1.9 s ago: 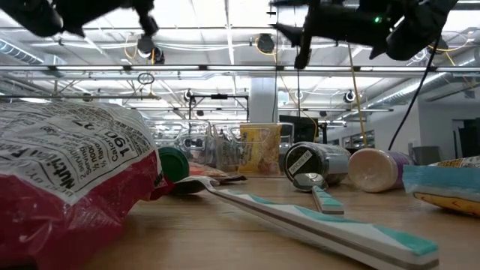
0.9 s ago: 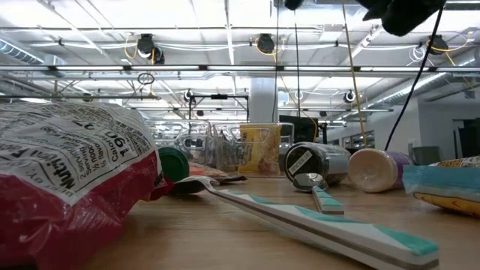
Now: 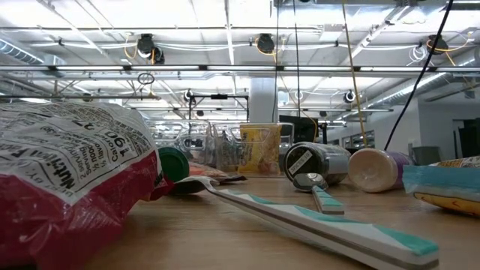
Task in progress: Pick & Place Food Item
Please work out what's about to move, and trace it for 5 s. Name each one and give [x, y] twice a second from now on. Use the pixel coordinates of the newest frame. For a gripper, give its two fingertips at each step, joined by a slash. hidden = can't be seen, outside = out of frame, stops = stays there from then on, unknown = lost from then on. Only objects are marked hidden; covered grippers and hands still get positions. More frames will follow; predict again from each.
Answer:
green spice jar: [169, 165] [169, 165] [169, 165] [169, 165] [169, 165] [169, 165] [169, 165] [174, 165] [185, 166] [197, 168] [201, 168]
orange snack packet: [210, 173] [210, 173] [210, 173] [210, 173] [210, 173] [210, 173] [210, 173] [213, 173] [221, 173] [229, 173] [233, 173]
robot's left gripper: outside [94, 28]/outside [34, 62]/[53, 41] outside/[8, 103] outside/[2, 146] outside outside outside outside [38, 87]/[38, 87] [157, 14]/[158, 14]

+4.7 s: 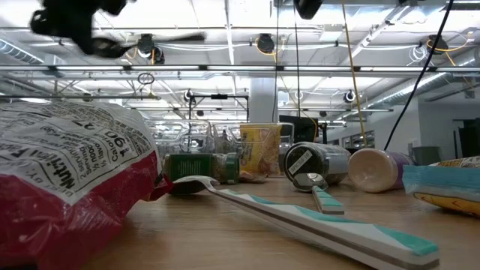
robot's left gripper: [89, 58]/[89, 58] [183, 5]/[183, 5] outside outside outside outside outside outside outside outside outside
robot's right gripper: outside outside outside outside outside outside outside outside outside outside [265, 5]/[265, 5]

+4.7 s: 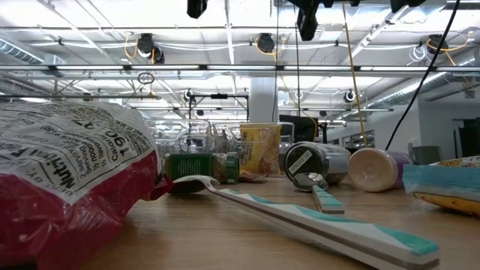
metal measuring spoon: hidden hidden hidden [265, 15] [265, 16] [264, 18] [243, 31] [216, 47] [190, 63] [173, 97] [169, 131]
robot's left gripper: outside outside outside outside outside outside outside outside [214, 38]/[214, 37] [195, 78]/[195, 78] [193, 118]/[194, 118]
robot's right gripper: outside [269, 20]/[269, 21] [274, 31]/[274, 31] [275, 33]/[275, 33] [274, 35]/[274, 35] [274, 35]/[274, 35] [273, 31]/[273, 32] [271, 26]/[271, 44] [267, 24]/[268, 48] [265, 36]/[268, 57] [268, 54]/[274, 72]

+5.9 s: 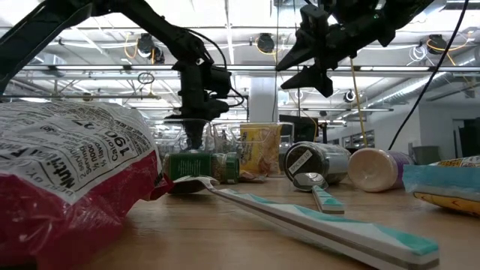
robot's left gripper: [197, 147]/[197, 147] [200, 148]/[200, 148] [204, 148]/[205, 147] [200, 147]/[208, 145] [194, 91]/[200, 84] outside outside [153, 23]/[151, 8] [178, 26]/[176, 11] [196, 14]/outside [229, 3]/outside
robot's right gripper: [277, 70]/[282, 86] [277, 71]/[282, 87] [277, 71]/[282, 87] [277, 71]/[282, 87] [275, 74]/[281, 88] [265, 53]/[271, 68] [263, 50]/[270, 65] [251, 51]/[258, 68] [249, 42]/[255, 59] [247, 10]/[250, 30] outside/[254, 17]

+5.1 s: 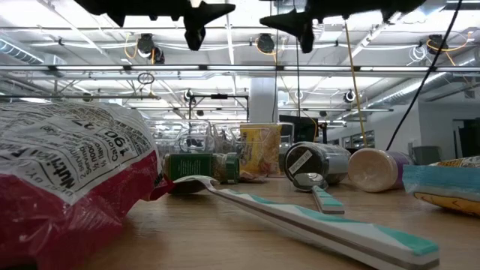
teal measuring spoon: hidden hidden hidden hidden hidden hidden hidden [377, 145] [341, 71] [302, 19] [279, 24]
purple bottle with pale pink cap: [381, 170] [381, 170] [381, 170] [381, 170] [381, 170] [381, 170] [381, 170] [366, 170] [368, 170] [368, 170] [362, 170]
robot's left gripper: [233, 5]/outside [236, 22]/[235, 5] [235, 26]/[234, 10] [233, 27]/[232, 11] [233, 28]/[232, 12] [233, 28]/[232, 12] [232, 32]/[231, 16] [232, 35]/[231, 19] [233, 29]/[232, 14] [239, 15]/outside [270, 19]/[270, 2]
robot's right gripper: [260, 1]/[261, 22] [318, 7]/[326, 25] [392, 58]/[411, 62] [400, 127]/[427, 131] [395, 165]/[422, 171] [401, 174]/[420, 176] [404, 181]/[408, 181] [373, 158]/[376, 159] [324, 65]/[325, 67] [298, 21]/[298, 24] [274, 16]/[275, 19]

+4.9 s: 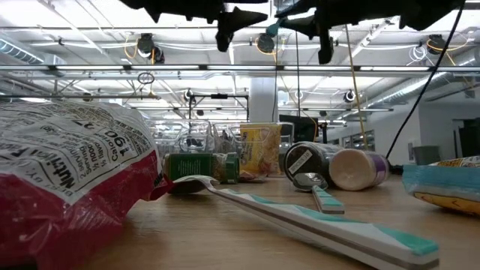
teal measuring spoon: [278, 24] [282, 25] [278, 21] [277, 22] [277, 25] [278, 25] [253, 27] [223, 34] [182, 64] [184, 98] [191, 133]
purple bottle with pale pink cap: [359, 170] [371, 170] [364, 170] [367, 170] [364, 170] [364, 170] [363, 170] [363, 170] [366, 170] [366, 170] [362, 170]
robot's left gripper: [264, 16]/outside [277, 27]/[280, 11] [274, 37]/[278, 23] [277, 29]/[278, 25] [276, 30]/[276, 29] [277, 28]/[277, 28] [271, 15]/[271, 15] [220, 40]/[221, 39] [174, 69]/[175, 69] [178, 99]/[179, 99] [178, 141]/[179, 141]
robot's right gripper: [276, 19]/[276, 22] [274, 15]/[275, 18] [274, 12]/[275, 15] [274, 13]/[275, 16] [274, 12]/[275, 15] [272, 4]/[275, 17] [272, 1]/[277, 21] outside/[294, 3] outside/[300, 16] [291, 15]/[298, 31] [291, 19]/[298, 34]

